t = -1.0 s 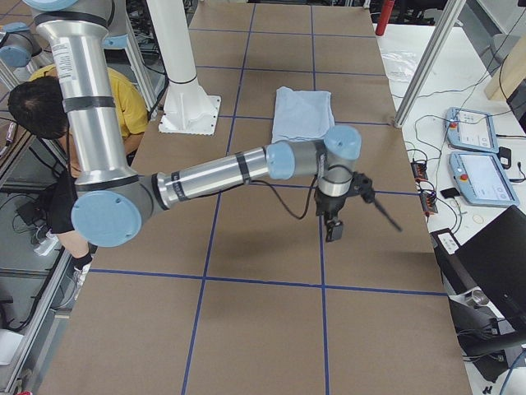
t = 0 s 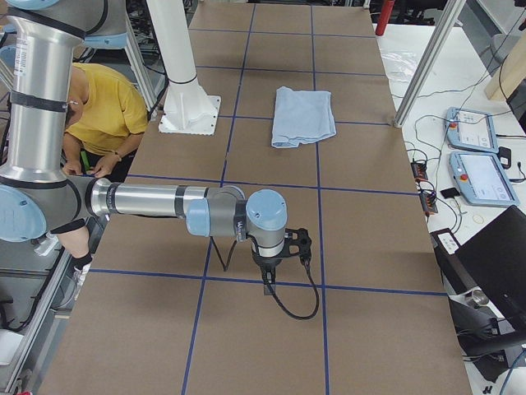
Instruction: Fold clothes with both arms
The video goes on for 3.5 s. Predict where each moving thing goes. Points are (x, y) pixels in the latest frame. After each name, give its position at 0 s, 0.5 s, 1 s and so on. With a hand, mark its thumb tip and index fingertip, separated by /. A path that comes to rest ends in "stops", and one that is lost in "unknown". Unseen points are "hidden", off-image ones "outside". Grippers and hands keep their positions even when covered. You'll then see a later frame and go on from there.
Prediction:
human hand on the left: (82, 173)/(77, 176) (85, 172)/(81, 176) (88, 172)/(85, 175) (91, 172)/(88, 175) stops
human hand on the right: (89, 172)/(94, 176) (90, 172)/(95, 176) (91, 171)/(97, 176) (92, 171)/(99, 176) (94, 171)/(100, 177) (95, 170)/(102, 178) (98, 171)/(104, 178) (100, 172)/(105, 178)

